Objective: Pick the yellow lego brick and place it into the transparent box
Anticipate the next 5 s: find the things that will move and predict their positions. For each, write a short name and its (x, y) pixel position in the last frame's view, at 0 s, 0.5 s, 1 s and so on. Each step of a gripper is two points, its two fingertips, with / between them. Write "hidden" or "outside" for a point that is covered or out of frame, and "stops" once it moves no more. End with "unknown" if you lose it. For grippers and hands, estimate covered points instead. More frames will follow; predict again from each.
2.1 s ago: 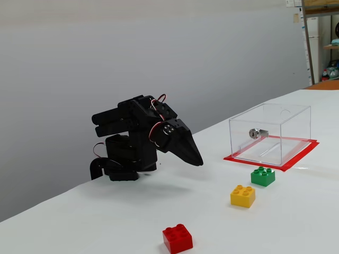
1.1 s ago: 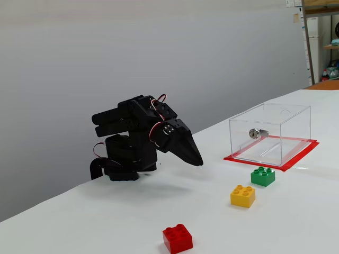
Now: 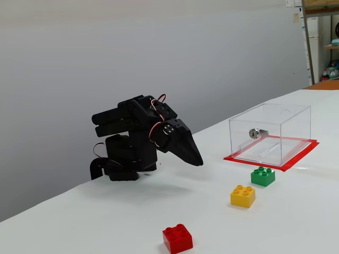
gripper: (197, 174)/(197, 174) (197, 174)/(197, 174) (199, 159)/(199, 159) (196, 130)/(188, 132) (197, 133)/(188, 135) (210, 161)/(200, 164) (218, 170)/(198, 179) (231, 174)/(212, 185) (242, 181)/(226, 193) (247, 179)/(232, 190) (245, 178)/(226, 194)

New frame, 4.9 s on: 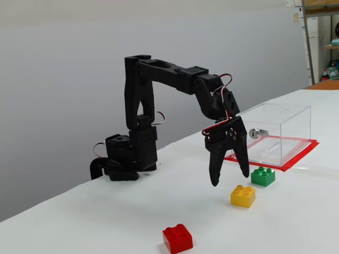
yellow lego brick: (243, 196) (243, 196) (243, 196) (243, 196) (243, 196) (244, 195) (265, 142) (271, 89) (267, 79) (265, 84) (263, 89)
gripper: (246, 177)/(227, 193) (243, 189)/(223, 206) (246, 194)/(227, 212) (248, 196)/(231, 212) (245, 197)/(237, 206) (245, 197)/(239, 202) (264, 161)/(260, 165) (275, 87)/(275, 89) (263, 78)/(267, 79) (261, 82)/(265, 83) (260, 90)/(264, 92)

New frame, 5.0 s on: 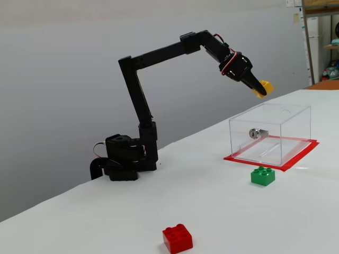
yellow lego brick: (263, 89) (264, 106) (266, 123) (268, 137) stops
gripper: (260, 90)/(264, 92) (260, 90)/(268, 94) (260, 90)/(269, 94) (263, 78)/(264, 79) (242, 94)/(242, 94) (208, 129)/(208, 129) (202, 156)/(202, 156) (200, 171)/(200, 171) stops

